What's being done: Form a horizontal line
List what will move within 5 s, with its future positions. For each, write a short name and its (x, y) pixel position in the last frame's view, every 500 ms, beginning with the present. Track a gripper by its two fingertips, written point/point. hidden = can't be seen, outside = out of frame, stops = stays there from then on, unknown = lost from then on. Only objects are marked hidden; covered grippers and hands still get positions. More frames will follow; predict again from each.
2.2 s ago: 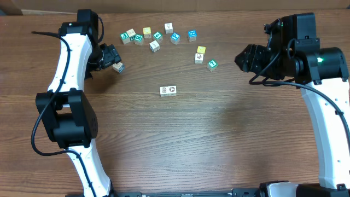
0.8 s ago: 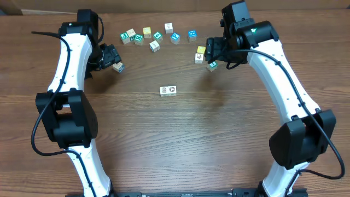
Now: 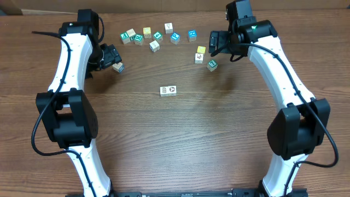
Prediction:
robot's right gripper: (213, 46)/(239, 48) (213, 50)/(238, 51) (213, 54)/(236, 55) (213, 58)/(232, 59) (212, 58)/(232, 59) (212, 58)/(232, 60) (210, 55)/(233, 56) (209, 56)/(234, 57) stops

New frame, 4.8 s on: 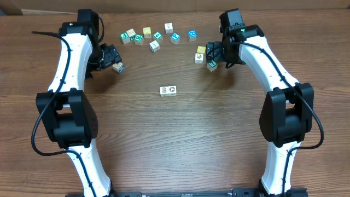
robot's right gripper: (210, 57)/(234, 58) (214, 57)/(235, 58) (212, 62)/(232, 63) (208, 61)/(226, 58) (211, 65)/(221, 62) (210, 64)/(221, 61) (213, 65)/(218, 63) (215, 64)/(220, 63) (207, 59)/(221, 56) (210, 64)/(225, 60) (210, 66)/(222, 64)

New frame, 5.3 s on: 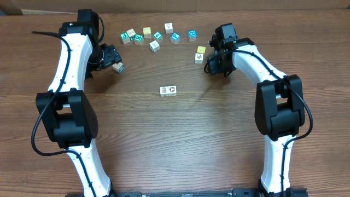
green number 7 block: hidden hidden hidden hidden (212, 70) (202, 77) hidden hidden hidden hidden hidden
robot's right gripper: (211, 69)/(222, 66) (213, 67)/(220, 65) (216, 67)/(221, 66) (218, 64)/(223, 64) (210, 70)/(215, 70) (201, 75)/(206, 75) (195, 88)/(199, 88) (188, 90)/(192, 90) (187, 91)/(194, 91) (185, 91)/(195, 91) (191, 78)/(204, 79)

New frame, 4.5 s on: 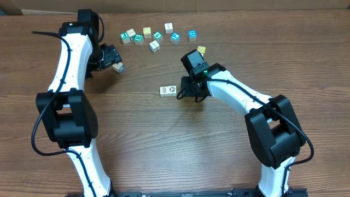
robot's right gripper: (185, 91)/(195, 91) (191, 78)/(204, 79) (201, 85)/(226, 89) (203, 87)/(223, 90) (209, 91)/(217, 93) stops

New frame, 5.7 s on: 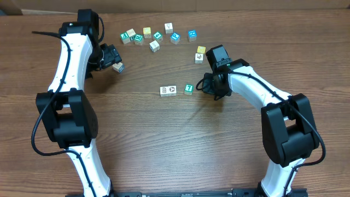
green number 7 block: (189, 89) (189, 89) (189, 89) (189, 89) (189, 89) (188, 89) (187, 89) (185, 89) (184, 89) (184, 90) (181, 90)
robot's right gripper: (210, 90)/(212, 90) (211, 89)/(211, 89) (211, 90)/(211, 90) (211, 90)/(211, 90) (205, 83)/(205, 83) (195, 88)/(195, 88) (194, 86)/(194, 86) (192, 89)/(193, 89) (191, 85)/(193, 86) (190, 87)/(191, 87) (188, 89)/(188, 89)

